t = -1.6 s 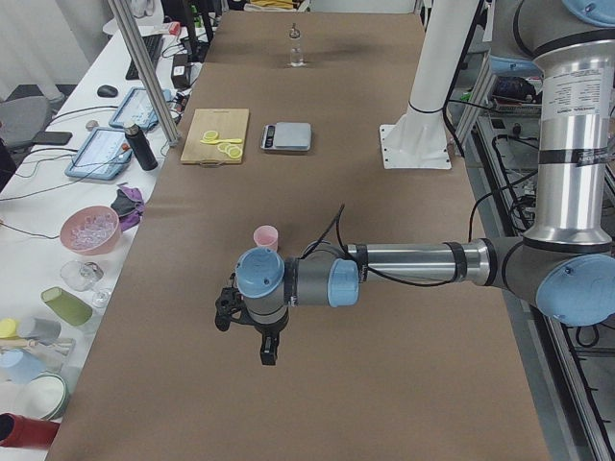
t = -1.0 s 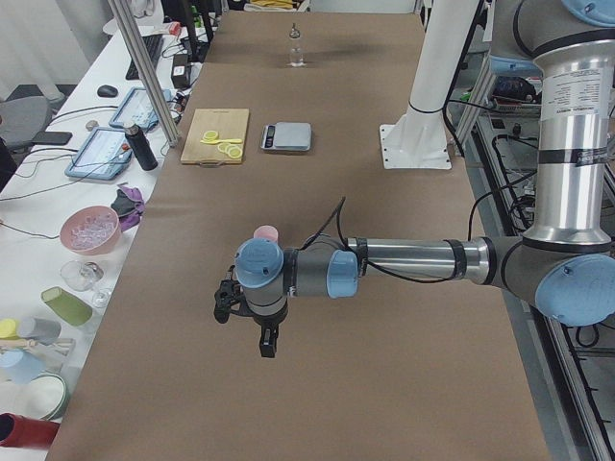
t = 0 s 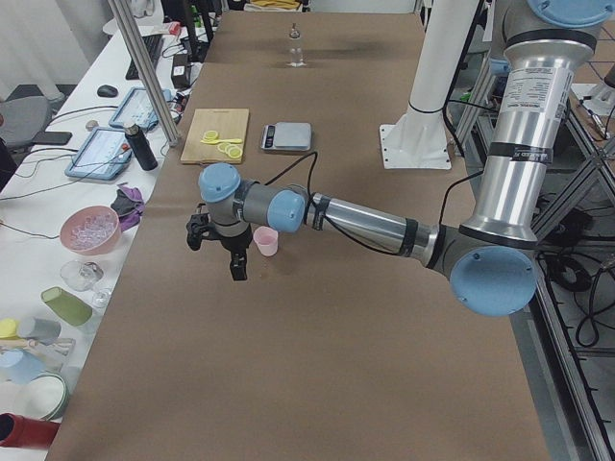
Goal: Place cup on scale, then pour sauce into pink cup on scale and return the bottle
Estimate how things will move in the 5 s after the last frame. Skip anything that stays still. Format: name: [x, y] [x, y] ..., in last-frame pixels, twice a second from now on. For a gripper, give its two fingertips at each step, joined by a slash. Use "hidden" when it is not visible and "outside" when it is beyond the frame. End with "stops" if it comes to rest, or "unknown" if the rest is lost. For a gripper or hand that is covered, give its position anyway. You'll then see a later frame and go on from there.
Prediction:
pink plastic cup: [266, 240] [266, 240] [266, 240] [266, 240] [266, 240] [267, 240] [267, 239] [268, 237] [265, 223] [263, 208] [263, 188]
robot's left gripper: [243, 275]/[245, 246] [254, 252]/[255, 226] [261, 249]/[263, 225] [261, 254]/[262, 232] [266, 254]/[267, 236] [269, 253]/[270, 238] [269, 254]/[269, 242] [269, 248]/[269, 247] [266, 239]/[266, 238] [263, 215]/[263, 214] [263, 195]/[263, 194]
robot's right gripper: [305, 13]/[304, 5] [306, 18]/[302, 11] [308, 21]/[301, 15] [309, 21]/[300, 16] [307, 26]/[298, 22] [297, 32]/[287, 29] [298, 34]/[287, 31] [304, 35]/[293, 32] [305, 35]/[292, 31] [304, 37]/[291, 33] [305, 41]/[291, 36]

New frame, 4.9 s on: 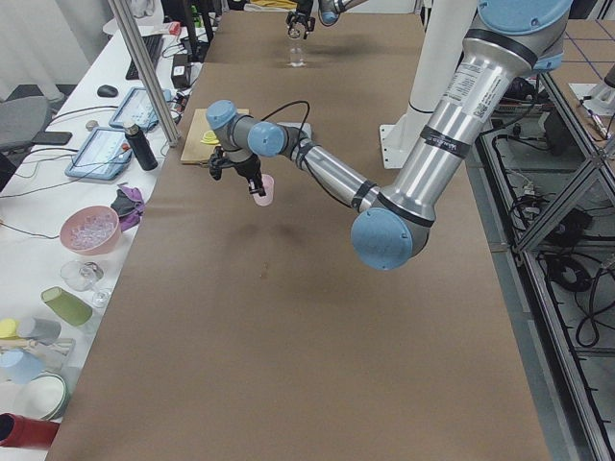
pink plastic cup: [262, 190] [265, 173] [268, 156] [272, 142] [277, 129] [281, 122] [284, 119] [286, 119] stops
robot's left gripper: [263, 197]/[263, 196] [265, 176]/[265, 175] [273, 156]/[273, 155] [278, 139]/[278, 139] [280, 130]/[280, 130] [285, 124]/[285, 123] [288, 122]/[288, 122] [290, 121]/[290, 120] stops
robot's right gripper: [305, 40]/[291, 36] [305, 43]/[290, 39] [304, 44]/[289, 40] [303, 47]/[288, 43] [302, 49]/[288, 45] [302, 50]/[289, 47] [301, 52]/[290, 49] [299, 51]/[289, 48] [288, 52]/[278, 50] [277, 60]/[267, 57] [272, 65]/[263, 62]

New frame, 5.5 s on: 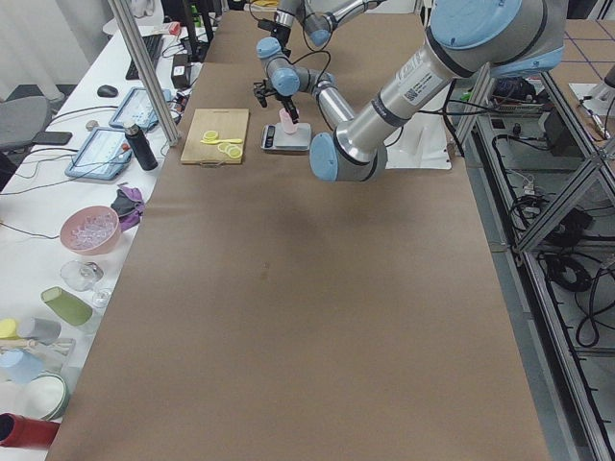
clear glass sauce bottle: hidden hidden hidden [287, 70] [290, 77] [290, 80] [288, 81] [284, 81] [287, 88] stops
robot's left gripper: [295, 124]/[289, 114] [291, 123]/[284, 108] [284, 129]/[278, 113] [277, 145]/[271, 127] [264, 163]/[261, 143] [251, 185]/[252, 164] [244, 210]/[248, 187] [237, 229]/[244, 205] [231, 253]/[240, 227] [223, 278]/[233, 250] [219, 292]/[229, 263]
robot's right gripper: [276, 74]/[267, 70] [283, 78]/[273, 73] [289, 85]/[279, 79] [295, 83]/[283, 78] [296, 89]/[284, 82] [297, 91]/[285, 84] [294, 89]/[282, 81] [290, 92]/[278, 83] [293, 99]/[281, 91] stops

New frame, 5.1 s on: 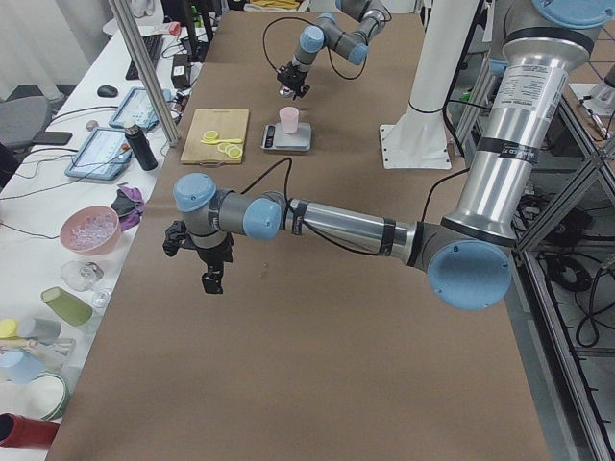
robot's left gripper: [220, 293]/[229, 265] [227, 308]/[236, 277] [234, 318]/[243, 287] [235, 319]/[244, 288] [234, 319]/[243, 288] [232, 318]/[241, 287] [229, 315]/[236, 284] [230, 308]/[236, 277] [235, 298]/[240, 268] [236, 302]/[242, 272] [234, 307]/[241, 276]

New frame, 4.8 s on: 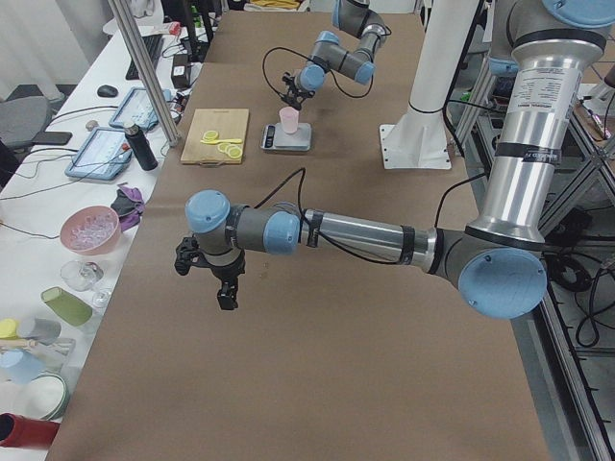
clear glass sauce bottle: [292, 97] [293, 99] [293, 101] [294, 103] [295, 97] [295, 91] [296, 85] [292, 76] [288, 67] [284, 58] [288, 52]
robot's right gripper: [301, 93]/[289, 85] [302, 93]/[290, 85] [302, 94]/[290, 86] [304, 92]/[292, 85] [305, 91]/[293, 84] [305, 91]/[292, 83] [304, 85]/[292, 77] [300, 82]/[288, 73] [288, 72]/[277, 61] [288, 68]/[278, 58] [293, 62]/[284, 52]

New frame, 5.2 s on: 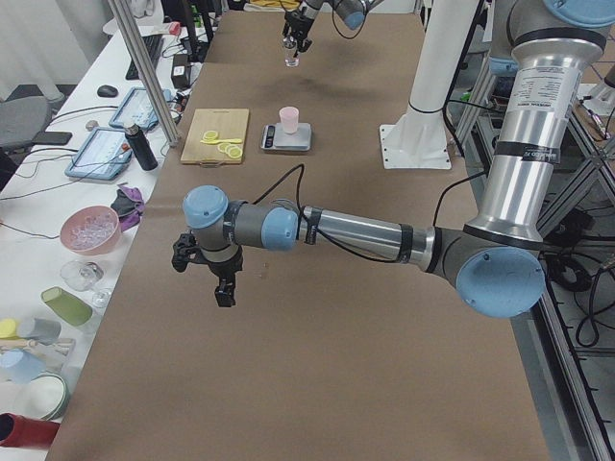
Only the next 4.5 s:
robot's right gripper: [296, 56]/[286, 48] [298, 47]/[289, 40] [300, 43]/[293, 37] [300, 42]/[292, 36] [295, 43]/[288, 38] [290, 43]/[284, 39] [292, 47]/[285, 43] [294, 52]/[288, 48] stops

